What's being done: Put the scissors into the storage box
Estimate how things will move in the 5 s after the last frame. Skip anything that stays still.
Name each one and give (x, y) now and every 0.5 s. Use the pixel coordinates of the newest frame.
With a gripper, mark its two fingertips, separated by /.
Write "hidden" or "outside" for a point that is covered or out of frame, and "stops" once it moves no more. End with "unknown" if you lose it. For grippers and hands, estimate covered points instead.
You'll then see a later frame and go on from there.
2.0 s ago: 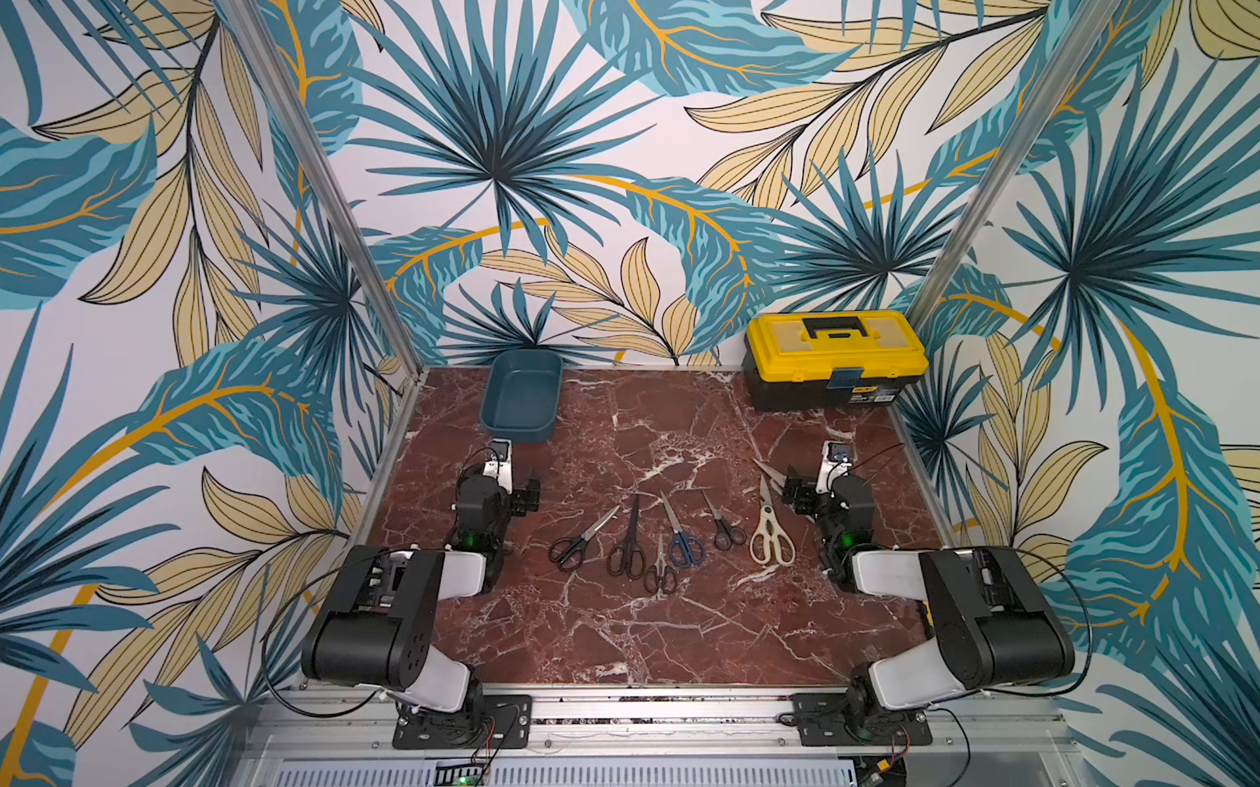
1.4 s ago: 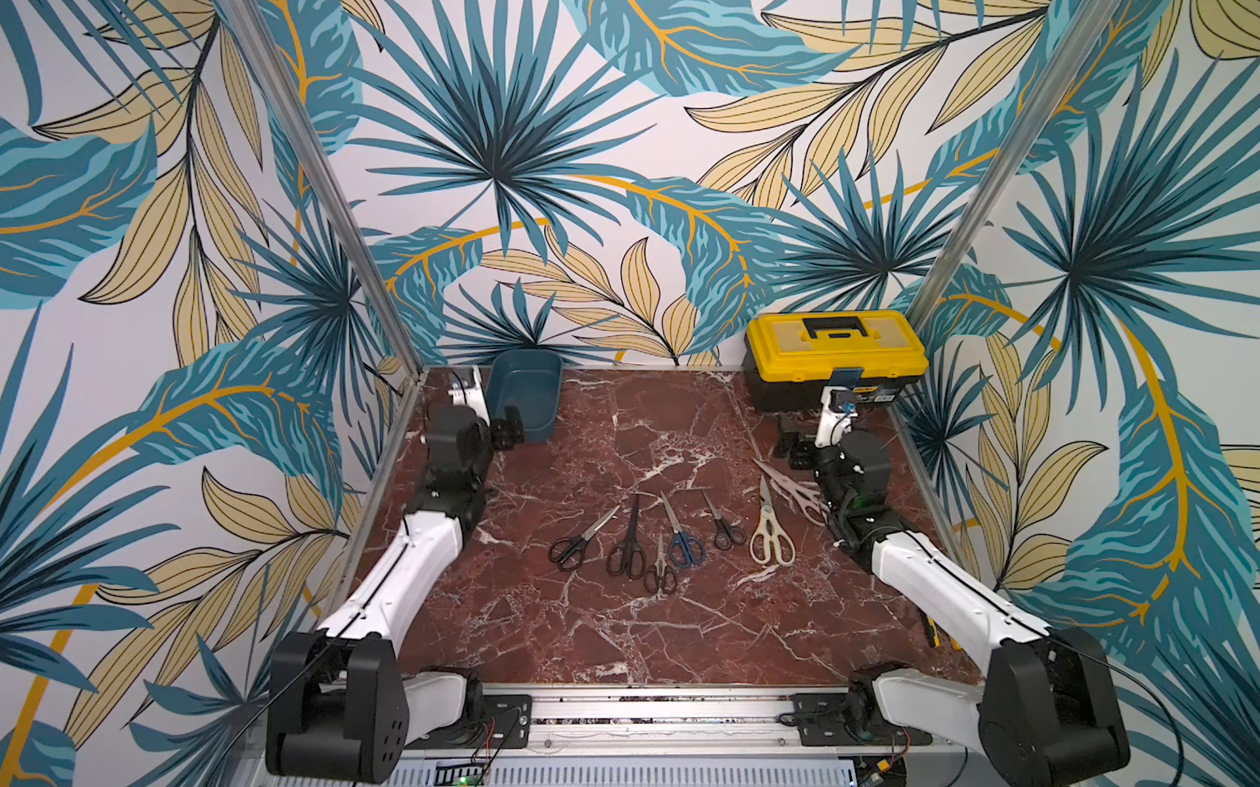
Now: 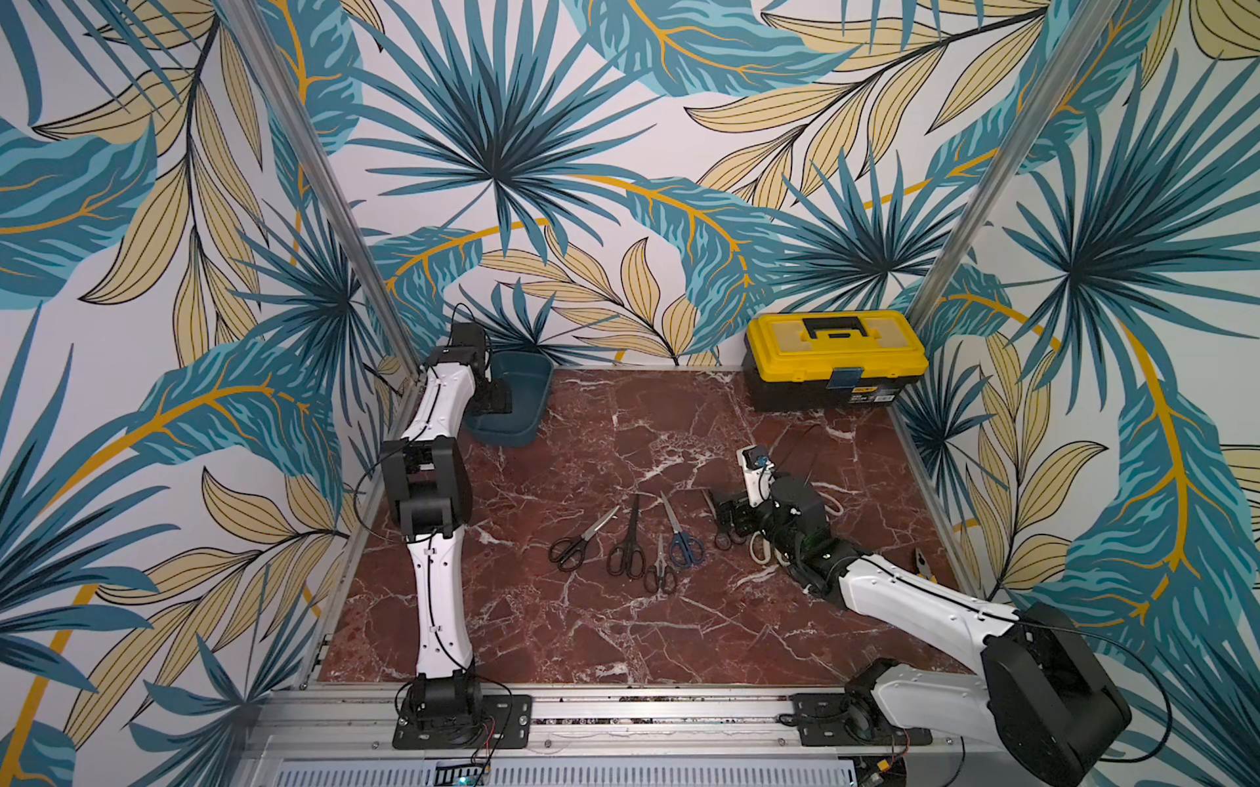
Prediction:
teal storage box: (510, 397) (509, 397) (512, 397) (516, 417) (545, 462) stops
left gripper: (506, 386)/(508, 409) (497, 378)/(497, 397) (492, 399)/(492, 415) (486, 423)/(484, 437) (518, 480)/(516, 494) (520, 484)/(518, 498) (516, 471)/(515, 491) (525, 487)/(532, 506) (557, 557)/(581, 561) stops
right gripper: (709, 494)/(721, 533) (705, 495)/(718, 534) (703, 500)/(717, 539) (701, 500)/(717, 541) (699, 500)/(715, 541) (697, 502)/(713, 541) (694, 503)/(711, 542) (699, 518)/(720, 558) (713, 553)/(742, 596) (722, 557)/(750, 602) (722, 558)/(750, 602)

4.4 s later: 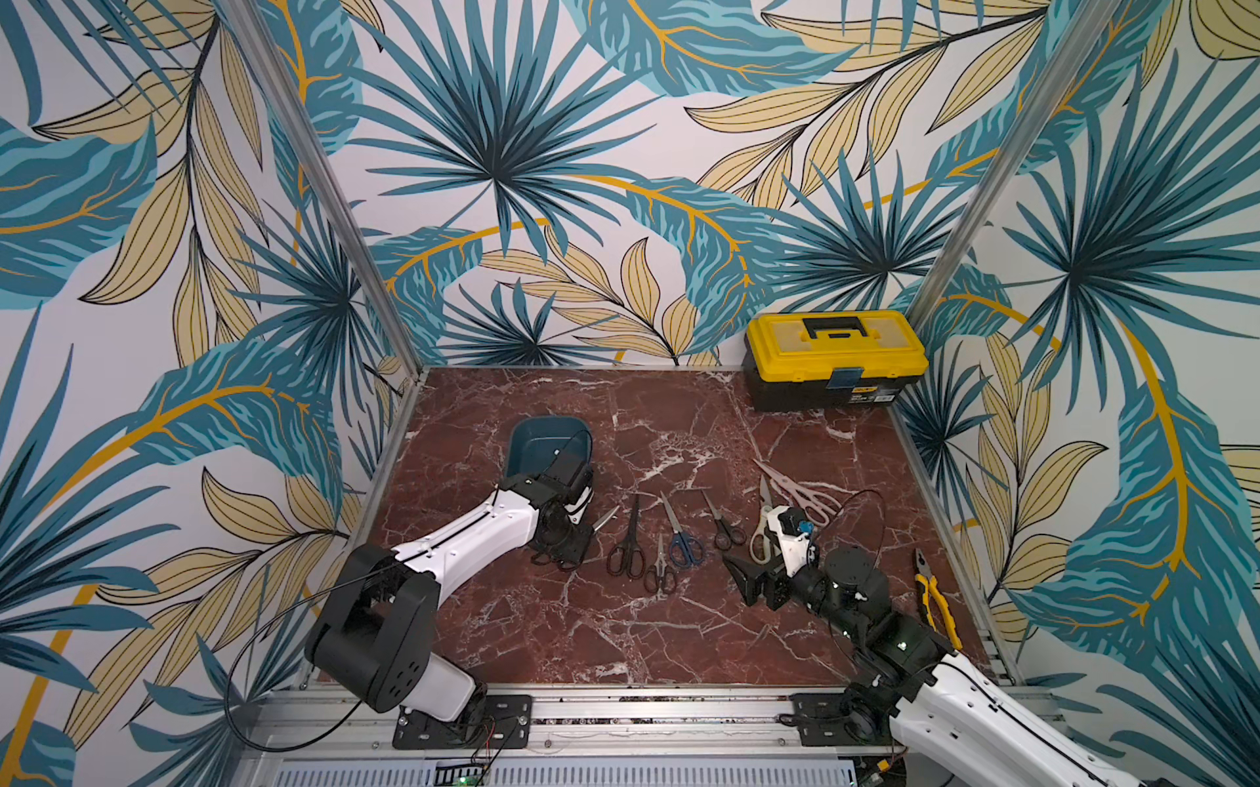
teal storage box: (547, 470) (547, 470) (547, 470) (547, 470) (547, 470) (547, 470) (547, 470) (547, 470) (547, 471) (547, 482) (548, 497)
black-handled scissors with silver blades: (579, 543) (579, 543) (579, 543) (580, 543) (583, 542) (589, 541) (594, 531) (564, 493) (552, 483) (553, 501) (555, 521)
left gripper: (553, 557)/(579, 563) (553, 557)/(579, 563) (551, 559)/(577, 567) (555, 562)/(581, 568) (561, 562)/(584, 568) (571, 561)/(589, 567) (587, 550)/(599, 553) (560, 504)/(572, 507) (549, 494)/(561, 496) (546, 515)/(558, 517) (540, 532)/(555, 535)

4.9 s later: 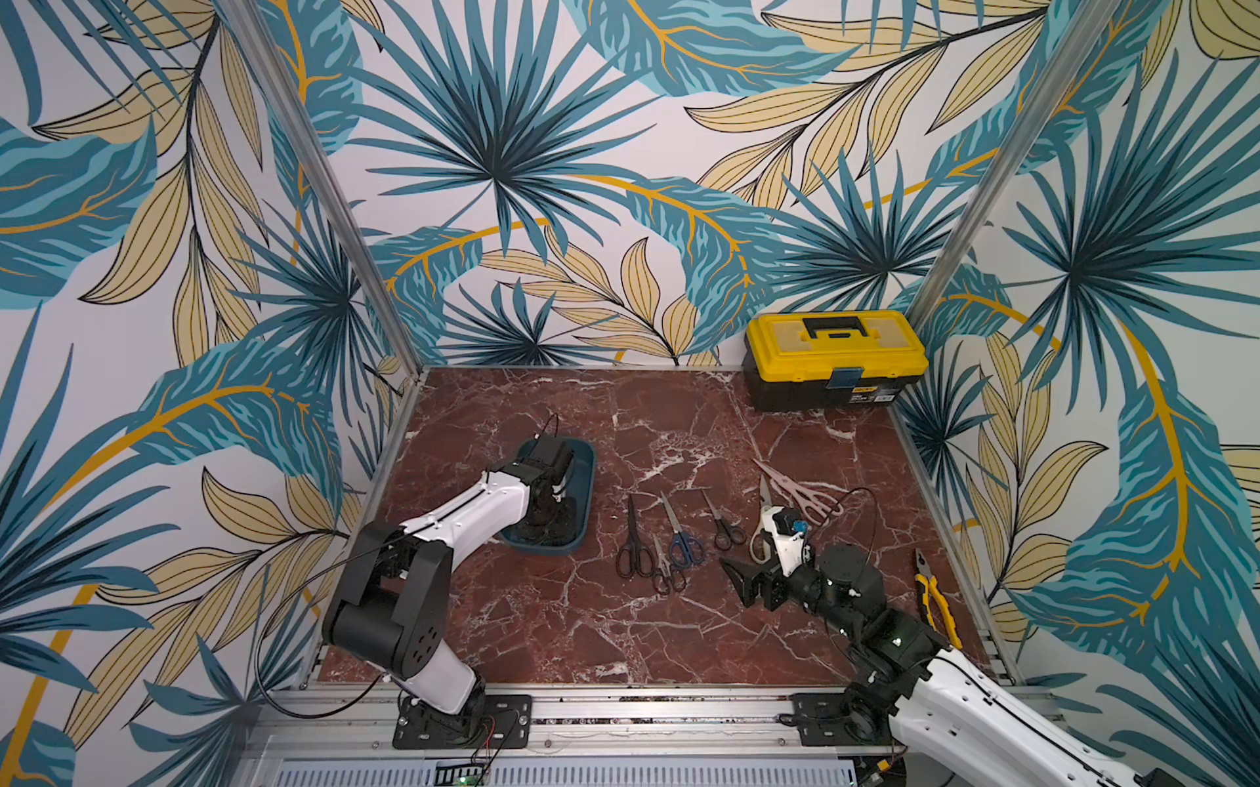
large all-black scissors: (634, 545) (634, 545) (634, 545) (634, 545) (634, 545) (634, 545) (635, 545) (636, 545) (639, 537) (642, 530) (641, 511)
left gripper: (539, 531)/(553, 533) (544, 537)/(562, 540) (542, 530)/(565, 534) (576, 525)/(603, 530) (617, 540)/(647, 545) (624, 558)/(654, 562) (628, 562)/(650, 566) (632, 563)/(646, 567) (634, 554)/(647, 558) (636, 546)/(649, 550) (634, 523)/(645, 527)

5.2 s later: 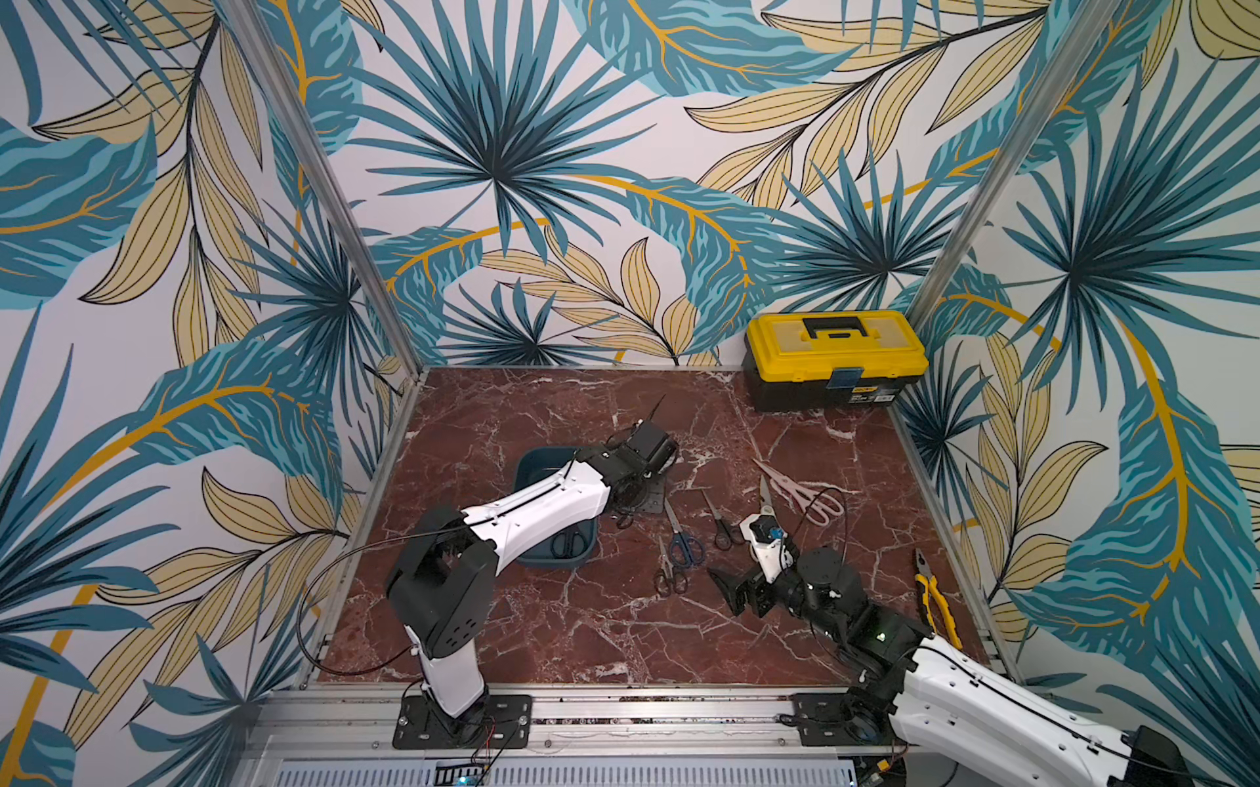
large all-black scissors: (638, 500) (582, 489) (557, 506) (552, 518) stops
left gripper: (630, 508)/(642, 512) (579, 497)/(590, 501) (552, 516)/(564, 519) (546, 529)/(561, 532) (540, 529)/(567, 533) (595, 511)/(622, 517) (654, 559)/(681, 565) (660, 567)/(687, 573) stops

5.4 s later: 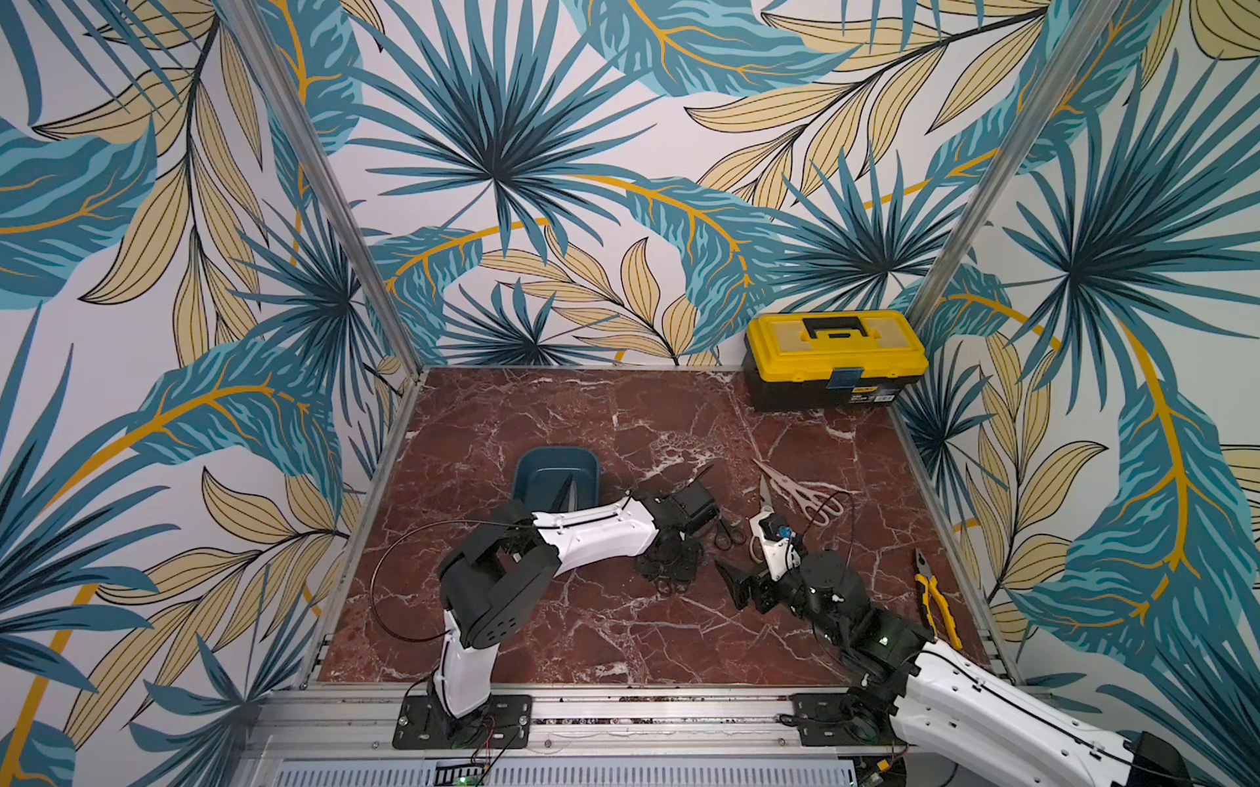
small dark-handled scissors: (667, 571) (661, 566) (651, 560) (641, 553) (636, 549) (636, 549) (637, 549) stops
left gripper: (656, 573)/(681, 576) (646, 564)/(670, 570) (638, 557)/(661, 563) (630, 549)/(652, 555) (621, 547)/(642, 555) (620, 549)/(642, 559) (622, 549)/(644, 559) (626, 550)/(647, 560) (632, 554)/(653, 564) stops

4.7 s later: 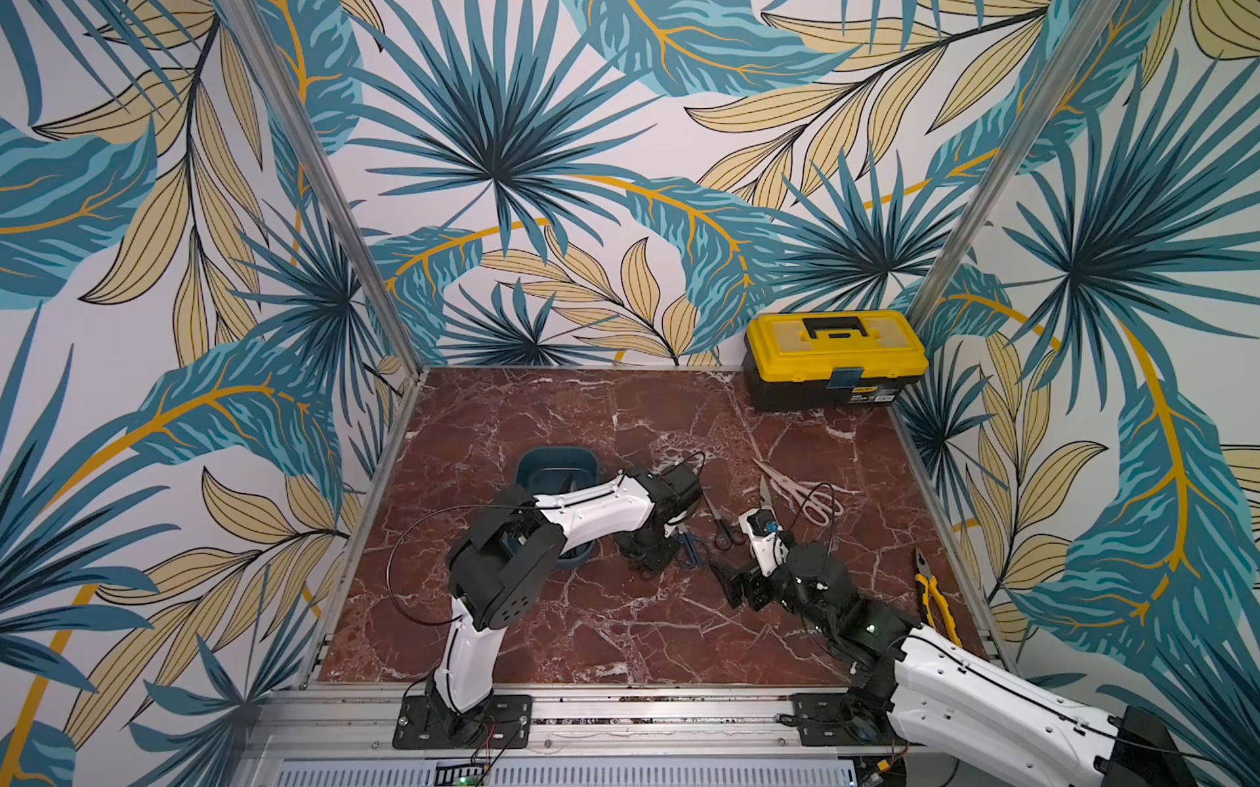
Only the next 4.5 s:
small dark-handled scissors: (648, 551) (646, 551) (646, 551) (646, 548) (630, 523) (602, 501) (559, 513) (557, 526) (557, 527) hidden
left gripper: (636, 557)/(656, 567) (636, 559)/(651, 567) (636, 560)/(648, 566) (638, 555)/(648, 561) (623, 529)/(633, 535) (596, 505)/(606, 511) (550, 518)/(566, 522) (545, 520)/(568, 524) (591, 500)/(593, 523) (626, 519)/(604, 552)
right gripper: (709, 563)/(734, 606) (709, 563)/(734, 606) (709, 563)/(734, 606) (709, 563)/(734, 606) (709, 563)/(734, 606) (709, 563)/(734, 606) (709, 563)/(734, 606) (712, 557)/(733, 598) (710, 548)/(722, 582) (690, 543)/(700, 573)

